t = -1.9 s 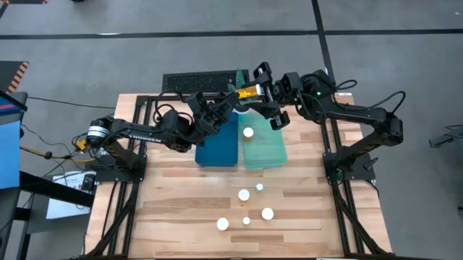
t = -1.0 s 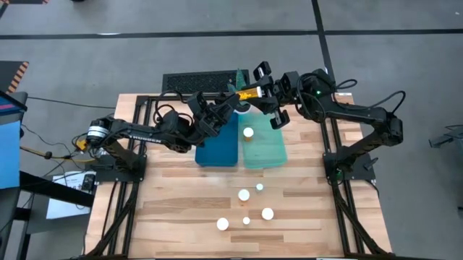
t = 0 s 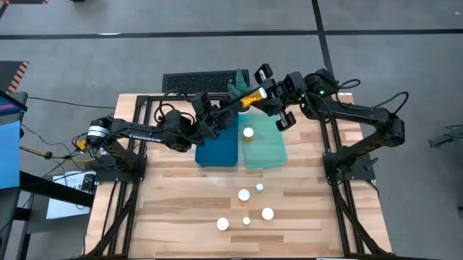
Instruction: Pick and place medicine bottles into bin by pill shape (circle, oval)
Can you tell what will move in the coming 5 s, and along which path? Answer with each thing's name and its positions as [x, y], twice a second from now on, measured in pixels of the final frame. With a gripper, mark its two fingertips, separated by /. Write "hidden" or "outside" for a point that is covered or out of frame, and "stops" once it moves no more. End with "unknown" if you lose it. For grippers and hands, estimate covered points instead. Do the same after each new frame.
orange pill bottle with white cap: [254, 97] [268, 92] [275, 119] [270, 138] [260, 148] [253, 154] [249, 157] [249, 158] [248, 158] [238, 165] [229, 173]
robot's left gripper: [247, 96]/[242, 103] [258, 111]/[253, 118] [258, 129]/[257, 136] [254, 130]/[256, 138] [250, 141]/[250, 153] [247, 144]/[246, 156] [246, 151]/[244, 164] [246, 152]/[244, 164] [245, 152]/[242, 165] [222, 146]/[222, 158] [206, 137]/[208, 149]
robot's right gripper: [254, 99]/[250, 91] [267, 99]/[263, 92] [272, 125]/[270, 120] [268, 145]/[266, 140] [259, 155]/[256, 151] [253, 161]/[250, 157] [250, 163]/[247, 159] [249, 166]/[247, 162] [248, 166]/[246, 161] [239, 163]/[238, 158] [227, 176]/[225, 171]

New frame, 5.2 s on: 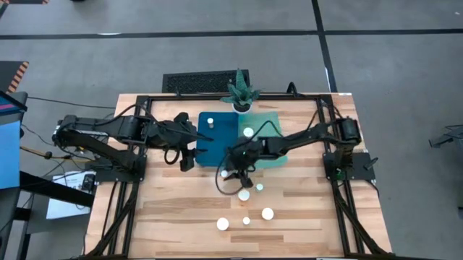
orange pill bottle with white cap: [225, 176] [214, 185] [208, 188] stops
pink pill bottle with white cap: [211, 123] [211, 123] [211, 123] [211, 123] [210, 122] [209, 138] [208, 158] [209, 164] [210, 166] [211, 166] hidden
robot's left gripper: [205, 138]/[207, 150] [195, 140]/[198, 152] [191, 140]/[194, 152] [191, 140]/[194, 152] [191, 139]/[194, 151] [191, 139]/[194, 151] [191, 139]/[194, 150] [191, 138]/[194, 150] [190, 137]/[194, 149] [187, 132]/[192, 143] [186, 131]/[191, 142]
robot's right gripper: [224, 183]/[222, 178] [212, 194]/[210, 189] [208, 193]/[206, 188] [207, 191]/[206, 186] [207, 190]/[205, 184] [209, 192]/[207, 186] [209, 194]/[207, 187] [209, 194]/[206, 186] [210, 171]/[209, 161] [211, 169]/[212, 161] [210, 162]/[210, 154]

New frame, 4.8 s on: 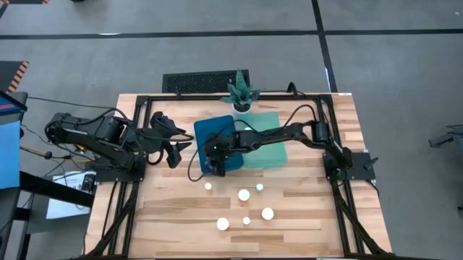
pink pill bottle with white cap: hidden hidden [211, 166] [211, 166] [211, 166] [211, 166] [211, 166] [214, 164] [216, 162] [223, 150] [229, 129]
robot's left gripper: [186, 132]/[191, 142] [186, 131]/[191, 142] [205, 138]/[205, 149] [217, 158]/[212, 167] [212, 159]/[208, 167] [213, 158]/[208, 166] [212, 160]/[209, 165] [212, 159]/[209, 164] [211, 160]/[210, 163] [218, 155]/[217, 159] [227, 109]/[228, 114]
robot's right gripper: [208, 164]/[209, 157] [213, 164]/[214, 157] [250, 130]/[251, 123] [286, 120]/[288, 113] [291, 127]/[292, 121] [291, 128]/[292, 122] [291, 128]/[292, 122] [291, 128]/[292, 122] [291, 128]/[292, 122] [290, 127]/[291, 121] [267, 119]/[267, 112]

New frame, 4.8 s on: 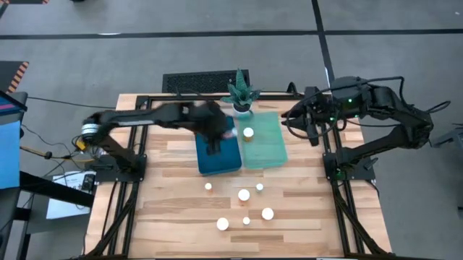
pink pill bottle with white cap: [229, 134] [228, 122] [227, 110] [226, 97] [227, 98] [229, 99] [229, 100] [228, 110] [227, 120] [223, 134] [222, 133]
robot's left gripper: [226, 134]/[226, 139] [220, 94]/[222, 100] [229, 101]/[231, 107] [229, 99]/[230, 105] [230, 100]/[231, 106] [232, 101]/[233, 107] [232, 103]/[234, 112] [218, 113]/[220, 125] [210, 109]/[212, 122] [218, 120]/[218, 133] [219, 124]/[219, 137]
robot's right gripper: [281, 123]/[281, 116] [242, 113]/[243, 102] [226, 108]/[228, 93] [227, 107]/[228, 94] [227, 105]/[228, 96] [227, 104]/[228, 98] [227, 104]/[228, 98] [231, 104]/[232, 98] [227, 124]/[228, 119] [223, 137]/[223, 132] [222, 137]/[223, 131]

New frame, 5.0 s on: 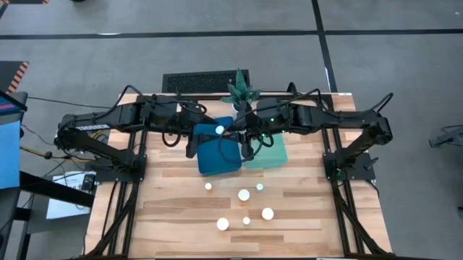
robot's left gripper: [219, 124]/[219, 137] [223, 127]/[223, 140] [222, 128]/[223, 139] [223, 131]/[223, 140] [222, 131]/[223, 138] [223, 131]/[223, 138] [217, 127]/[218, 134] [219, 133]/[220, 138] [225, 128]/[227, 132] [225, 123]/[227, 128] [224, 124]/[226, 129]
robot's right gripper: [222, 137]/[223, 131] [222, 139]/[222, 133] [223, 139]/[223, 134] [223, 139]/[223, 134] [223, 139]/[223, 134] [223, 141]/[224, 133] [241, 146]/[241, 133] [271, 138]/[272, 126] [282, 137]/[281, 125] [282, 144]/[281, 131] [282, 144]/[281, 131]

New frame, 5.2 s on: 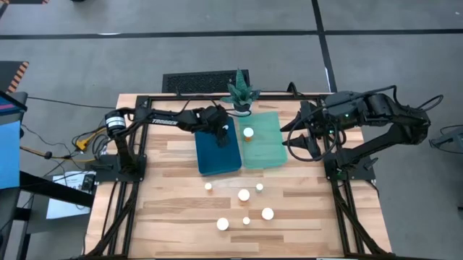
robot's left gripper: [224, 126]/[226, 130] [225, 126]/[227, 131] [224, 126]/[228, 135] [225, 127]/[228, 137] [212, 136]/[215, 149] [214, 168]/[217, 181] [211, 181]/[213, 193] [208, 181]/[210, 192] [208, 183]/[209, 191] [209, 185]/[210, 190] [214, 186]/[215, 192]

